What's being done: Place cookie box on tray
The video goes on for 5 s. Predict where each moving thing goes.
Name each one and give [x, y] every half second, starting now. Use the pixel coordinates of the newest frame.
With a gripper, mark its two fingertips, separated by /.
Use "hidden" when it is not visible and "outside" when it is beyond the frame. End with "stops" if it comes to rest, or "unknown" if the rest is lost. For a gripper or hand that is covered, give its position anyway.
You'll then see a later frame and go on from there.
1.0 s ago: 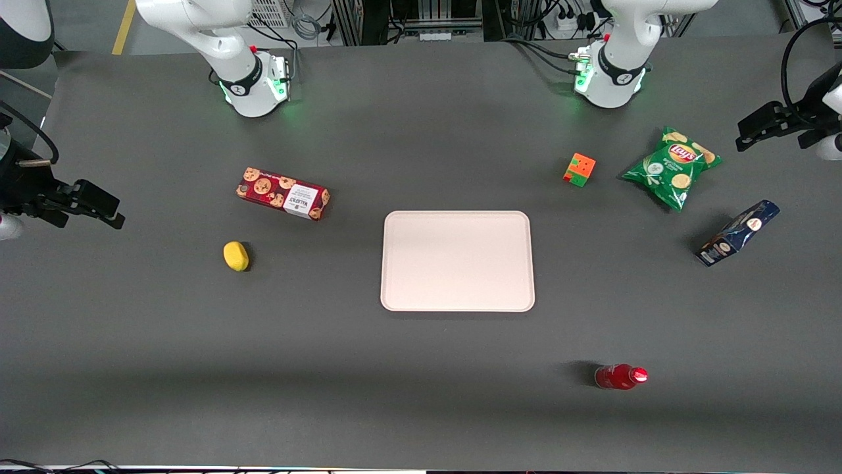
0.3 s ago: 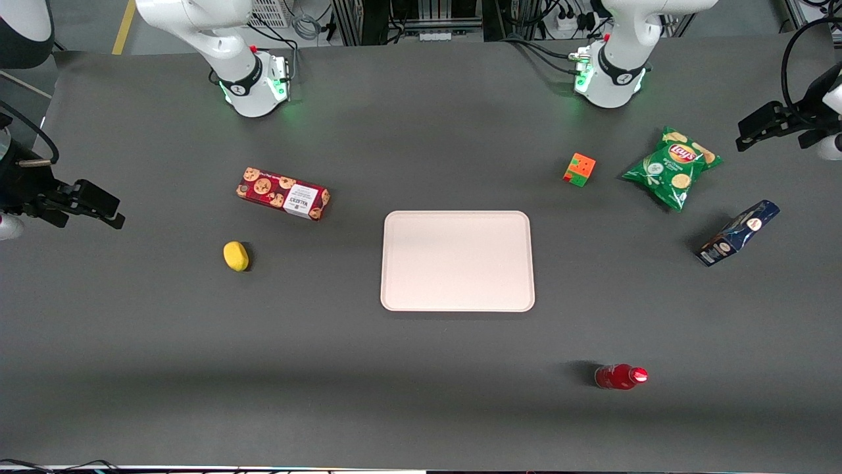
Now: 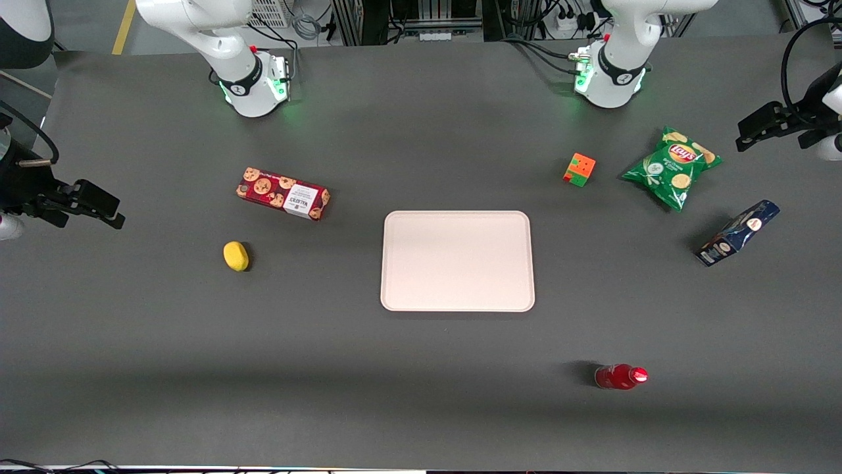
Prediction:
dark blue cookie box: [737, 233] [737, 233] [737, 233] [737, 233] [737, 233] [737, 233] [737, 233] [734, 232] [755, 223] [782, 183] [699, 156]
right gripper: [739, 125]/[738, 147] [738, 128]/[737, 150] [783, 90]/[779, 115] [812, 108]/[806, 126] [762, 172]/[758, 187] [743, 194]/[740, 207] [729, 204]/[729, 217] [729, 208]/[730, 221] [763, 202]/[767, 215] [793, 164]/[796, 180] [702, 136]/[704, 158]

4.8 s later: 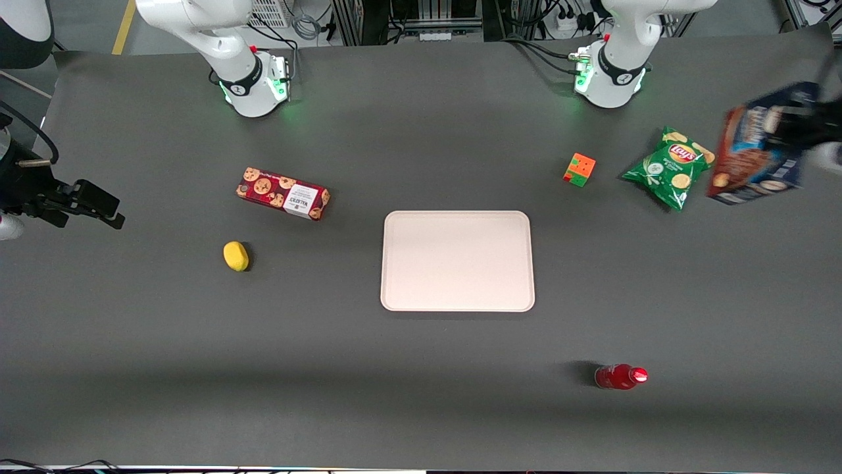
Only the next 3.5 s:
dark blue cookie box: [763, 145] [588, 176] [531, 231] [518, 249] stops
right gripper: [770, 121]/[770, 142] [584, 163]/[588, 184] [527, 223]/[532, 235] [511, 237]/[524, 241] [507, 240]/[530, 244] [554, 204]/[563, 218] [675, 137]/[675, 161] [723, 121]/[722, 145]

